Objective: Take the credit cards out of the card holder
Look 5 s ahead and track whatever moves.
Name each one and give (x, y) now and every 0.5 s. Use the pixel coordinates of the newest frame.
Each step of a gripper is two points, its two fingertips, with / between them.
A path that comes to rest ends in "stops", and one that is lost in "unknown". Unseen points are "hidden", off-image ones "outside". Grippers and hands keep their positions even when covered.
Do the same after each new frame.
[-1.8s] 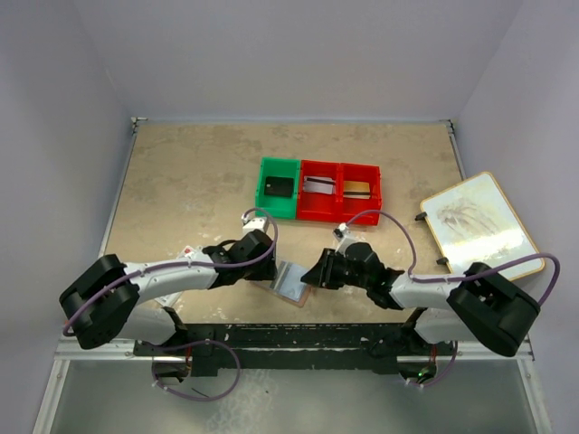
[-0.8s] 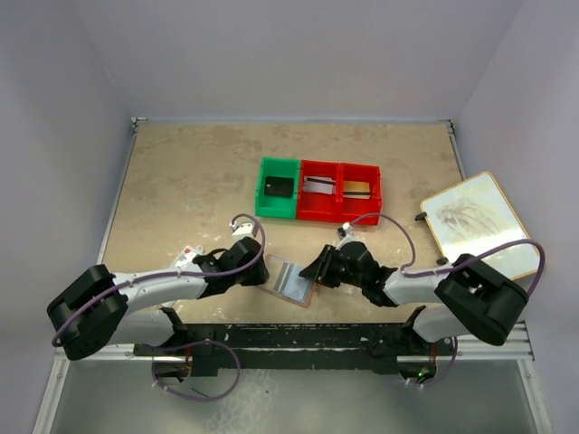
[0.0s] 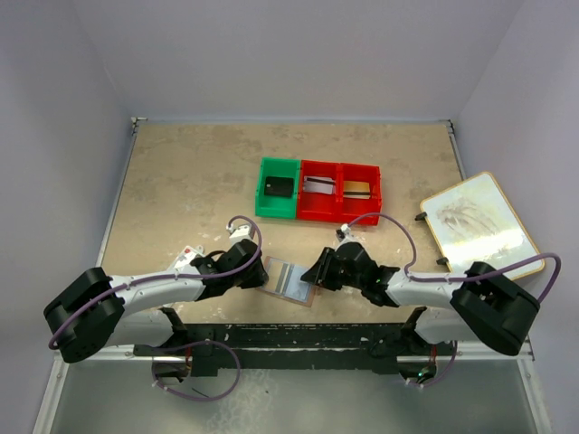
robot's right gripper: (302, 278)/(307, 280) (304, 279)/(309, 281) (297, 278)/(302, 280) (287, 269)/(294, 269) (301, 277)/(310, 278) (299, 280)/(307, 281) (300, 279)/(307, 281) (300, 280)/(308, 282) (296, 279)/(304, 281) (293, 273)/(303, 274) (287, 271)/(302, 271)

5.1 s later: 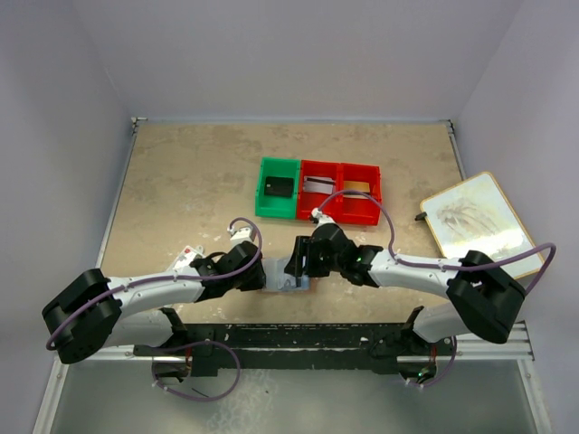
robot's left gripper: (262, 281)/(268, 281) (258, 281)/(267, 279) (242, 268)/(255, 265) (269, 272)/(276, 270) (280, 277)/(285, 276) (278, 279)/(281, 279) (279, 279)/(281, 279) (272, 278)/(280, 277) (278, 273)/(282, 272) (271, 278)/(274, 278) (270, 279)/(273, 278)

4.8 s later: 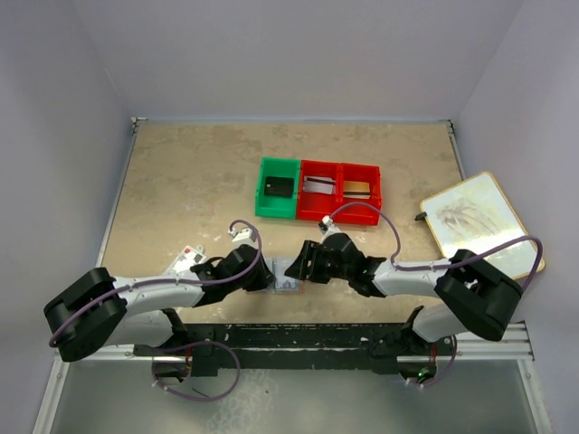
robot's left gripper: (272, 279)/(275, 278) (258, 272)/(265, 271) (248, 277)/(254, 276) (250, 277)/(255, 276) (253, 276)/(257, 275) (253, 276)/(257, 275) (253, 276)/(257, 275) (252, 276)/(256, 276) (251, 277)/(255, 276) (251, 277)/(255, 276) (254, 266)/(264, 265)
robot's right gripper: (286, 272)/(298, 274) (285, 273)/(297, 275) (284, 266)/(296, 267) (283, 271)/(296, 272) (280, 272)/(290, 272) (274, 268)/(284, 267) (267, 267)/(276, 265) (255, 259)/(265, 256) (280, 263)/(293, 262) (281, 271)/(293, 271) (282, 270)/(294, 271)

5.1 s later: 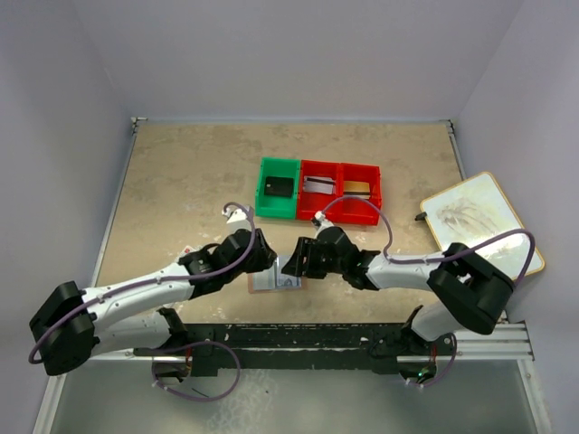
brown card holder with clear sleeves: (278, 274) (278, 274) (278, 274) (278, 274) (278, 274) (278, 274) (277, 274) (272, 274) (267, 273) (262, 272) (261, 272)
robot's left gripper: (268, 256)/(275, 255) (282, 269)/(286, 269) (277, 275)/(280, 275) (277, 275)/(279, 275) (277, 275)/(278, 275) (277, 275)/(278, 275) (277, 275)/(278, 275) (271, 273)/(274, 273) (260, 273)/(264, 273) (244, 272)/(249, 272) (221, 270)/(228, 267)
robot's right gripper: (283, 270)/(295, 271) (289, 265)/(299, 266) (288, 270)/(298, 272) (288, 270)/(299, 271) (288, 269)/(299, 271) (290, 271)/(300, 272) (287, 271)/(296, 272) (279, 268)/(286, 269) (268, 262)/(275, 263) (254, 257)/(260, 258) (248, 258)/(255, 258)

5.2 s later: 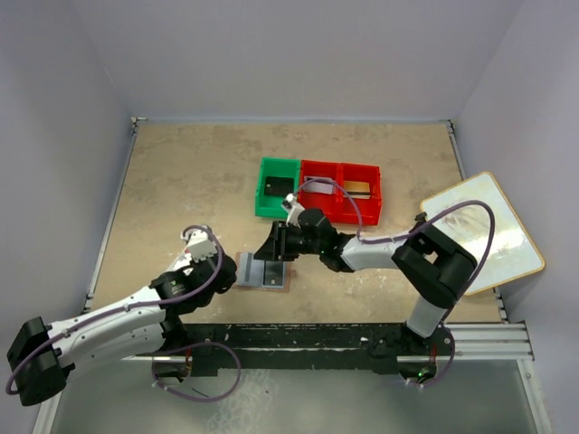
brown card holder with clear sleeves: (261, 272) (262, 272) (262, 271) (277, 272) (287, 273) stops
robot's left gripper: (224, 269)/(233, 266) (237, 249)/(252, 246) (246, 253)/(255, 252) (263, 278)/(268, 277) (254, 279)/(262, 278) (262, 260)/(268, 259) (268, 264)/(272, 264) (268, 264)/(271, 264) (267, 264)/(270, 264) (262, 262)/(272, 263) (273, 263)/(279, 263)
robot's right gripper: (255, 256)/(263, 256) (268, 287)/(275, 285) (279, 285)/(286, 285) (282, 254)/(291, 254) (284, 241)/(293, 240) (280, 273)/(284, 274) (282, 273)/(285, 275) (285, 274)/(285, 274) (289, 277)/(289, 277) stops

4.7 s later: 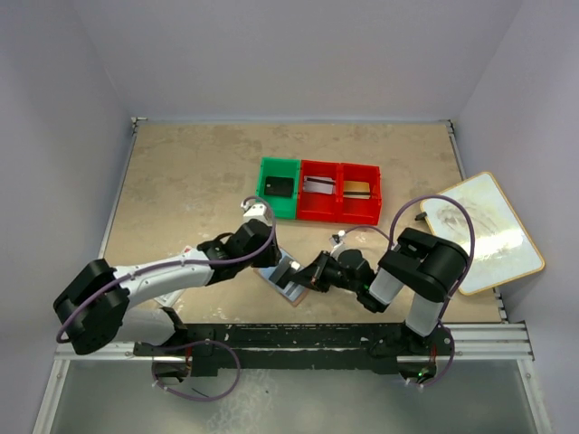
black credit card: (283, 272) (286, 271) (285, 270) (289, 274) (289, 273) (294, 274) (306, 253) (308, 212) (291, 187) hidden hidden
robot's left gripper: (272, 255)/(281, 256) (273, 264)/(278, 264) (273, 265)/(277, 265) (273, 265)/(276, 264) (273, 265)/(276, 265) (272, 264)/(275, 264) (261, 256)/(275, 255) (203, 227)/(229, 219) (167, 218)/(196, 209) (162, 219)/(192, 209) (155, 218)/(185, 207)
robot's right gripper: (291, 277)/(291, 277) (292, 274)/(293, 275) (289, 267)/(291, 268) (295, 272)/(295, 272) (291, 269)/(292, 270) (298, 272)/(298, 272) (308, 256)/(308, 256) (312, 203)/(312, 203) (287, 176)/(287, 176) (276, 180)/(276, 180) (278, 178)/(278, 178)

